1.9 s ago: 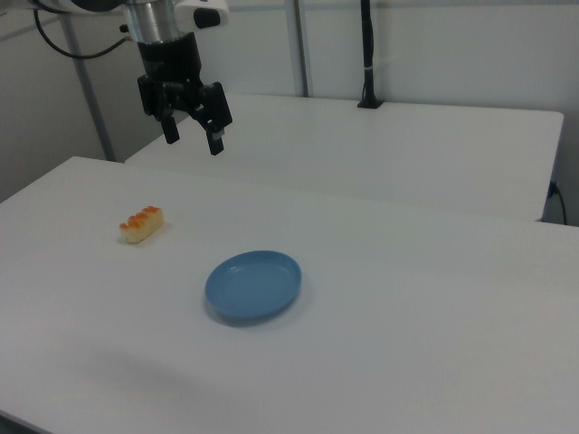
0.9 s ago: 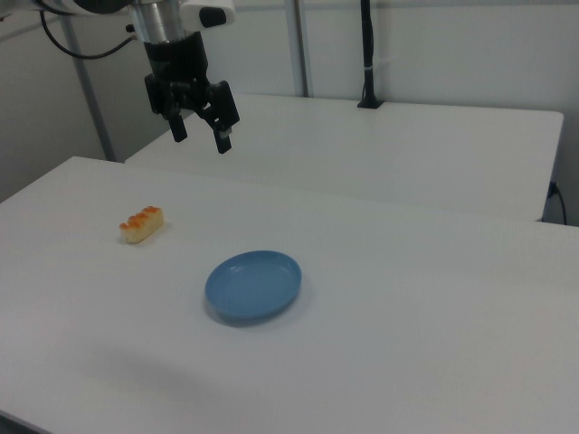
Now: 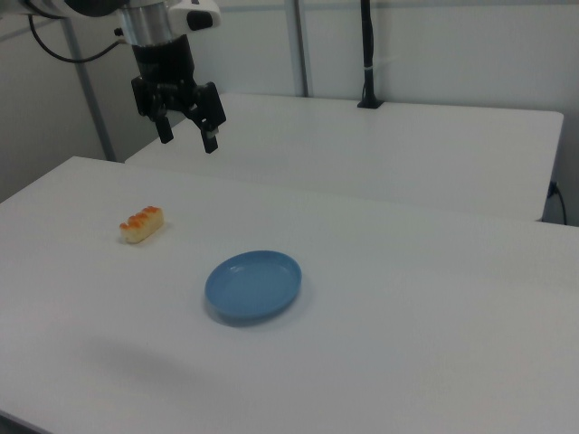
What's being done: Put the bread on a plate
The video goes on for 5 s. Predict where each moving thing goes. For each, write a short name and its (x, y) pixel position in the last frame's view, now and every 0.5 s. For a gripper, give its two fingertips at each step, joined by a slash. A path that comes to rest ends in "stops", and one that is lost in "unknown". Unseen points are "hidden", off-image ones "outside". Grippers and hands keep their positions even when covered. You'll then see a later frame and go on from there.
yellow bread with orange top: (142, 224) (142, 224) (142, 224) (142, 224) (142, 224) (142, 224) (142, 224) (142, 224) (141, 224) (144, 220) (164, 202)
gripper: (211, 150)/(170, 142) (205, 156)/(164, 149) (194, 167)/(156, 154) (152, 190)/(123, 173) (146, 194)/(121, 182) (152, 198)/(130, 187) (149, 213)/(127, 201) (145, 221)/(123, 209) (143, 232)/(121, 223) (138, 230)/(132, 228) (141, 209)/(137, 208)

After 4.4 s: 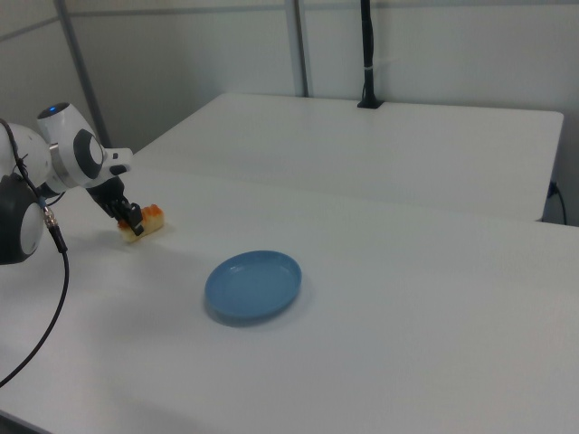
yellow bread with orange top: (141, 223) (160, 205) (180, 186) (199, 171) (218, 204) (237, 237) (243, 254) (245, 269) (241, 279) stops
gripper: (139, 233)/(130, 229) (140, 212)/(135, 211) (155, 188)/(150, 187) (196, 181)/(190, 180) (226, 207)/(219, 207) (234, 248)/(227, 247) (236, 268)/(230, 267) (249, 278)/(232, 274) (255, 276)/(225, 271) (257, 237)/(227, 229) (243, 165)/(213, 154)

